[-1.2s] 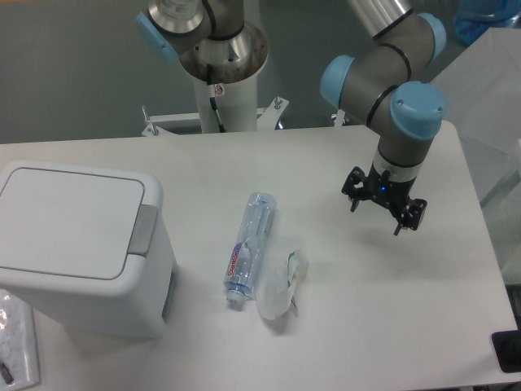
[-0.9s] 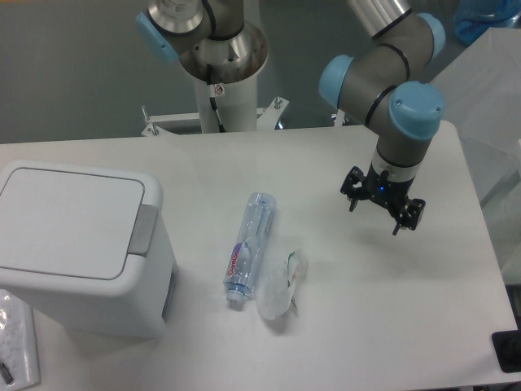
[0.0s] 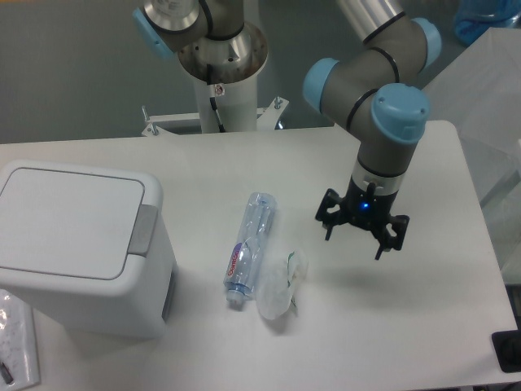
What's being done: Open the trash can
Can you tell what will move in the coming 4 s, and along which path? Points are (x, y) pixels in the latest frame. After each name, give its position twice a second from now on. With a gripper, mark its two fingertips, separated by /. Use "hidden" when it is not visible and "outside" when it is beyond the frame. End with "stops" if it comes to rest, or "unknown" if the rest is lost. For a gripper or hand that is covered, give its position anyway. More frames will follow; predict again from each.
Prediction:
white trash can lid: (68, 222) (68, 222) (68, 222) (68, 222) (68, 222) (68, 222) (68, 222) (8, 195) (8, 195)
gripper: (377, 255)/(330, 238) (335, 269)/(284, 252) (271, 267)/(213, 244) (219, 268)/(161, 240) (203, 278)/(147, 249) (203, 277)/(148, 249) (203, 277)/(148, 249) (204, 278)/(149, 250) (244, 275)/(185, 246)

